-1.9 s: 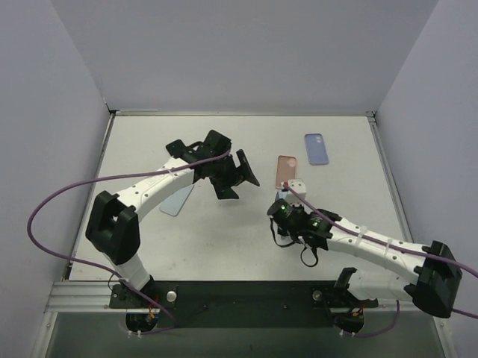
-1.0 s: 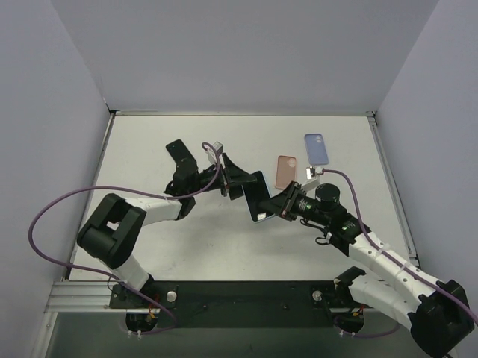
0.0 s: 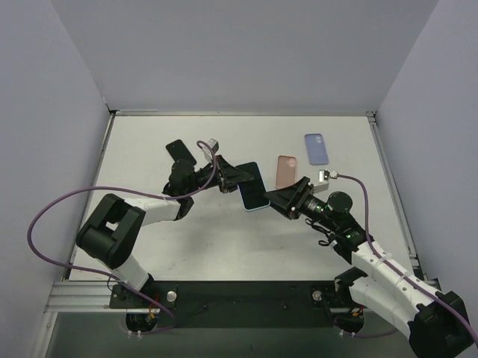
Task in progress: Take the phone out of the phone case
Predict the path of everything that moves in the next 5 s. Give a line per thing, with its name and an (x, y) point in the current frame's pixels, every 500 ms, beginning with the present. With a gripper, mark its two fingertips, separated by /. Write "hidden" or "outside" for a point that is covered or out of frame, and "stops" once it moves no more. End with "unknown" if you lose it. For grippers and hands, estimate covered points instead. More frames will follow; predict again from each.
purple phone: (252, 186) (251, 183) (248, 165) (238, 134) (224, 111) (222, 111) (221, 115) (219, 124) (214, 124) (228, 140) (275, 161)
light blue phone case: (252, 186) (251, 184) (248, 166) (238, 135) (225, 112) (223, 112) (221, 116) (220, 126) (215, 126) (229, 142) (277, 163)
robot's left gripper: (253, 179)/(253, 177) (252, 176)/(252, 175) (251, 154)/(250, 153) (239, 124)/(238, 122) (222, 99)/(221, 98) (224, 100)/(222, 98) (222, 108)/(220, 106) (222, 119)/(221, 117) (216, 114)/(215, 112) (237, 141)/(236, 127) (252, 195)/(255, 182)
robot's right gripper: (265, 194)/(266, 200) (265, 195)/(265, 196) (263, 174)/(263, 175) (256, 141)/(253, 143) (240, 117)/(237, 119) (237, 123)/(235, 126) (234, 132)/(234, 134) (223, 142)/(225, 148) (216, 137)/(217, 141) (233, 152)/(233, 154) (278, 175)/(280, 176)

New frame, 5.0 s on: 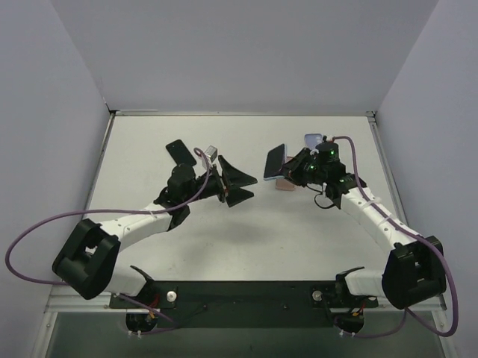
purple phone: (275, 161) hidden hidden hidden (255, 209) (256, 205) (256, 205) (256, 205) (250, 196) (235, 179) (232, 173)
light blue phone case: (277, 163) hidden hidden hidden (260, 210) (260, 206) (261, 205) (262, 211) (280, 227) (327, 212) (337, 217)
robot's left gripper: (253, 193)/(256, 179) (229, 209)/(236, 197) (223, 224)/(233, 212) (237, 223)/(249, 215) (246, 215)/(257, 211) (245, 221)/(253, 219) (251, 220)/(252, 219) (252, 224)/(253, 224) (245, 213)/(246, 212) (234, 199)/(235, 198) (227, 188)/(228, 188)
robot's right gripper: (275, 171)/(276, 172) (275, 215)/(278, 215) (266, 220)/(269, 219) (264, 219)/(267, 219) (256, 216)/(259, 216) (254, 215)/(257, 215) (254, 215)/(256, 215) (257, 219)/(260, 219) (280, 240)/(283, 240) (323, 216)/(325, 217) (337, 216)/(350, 239)

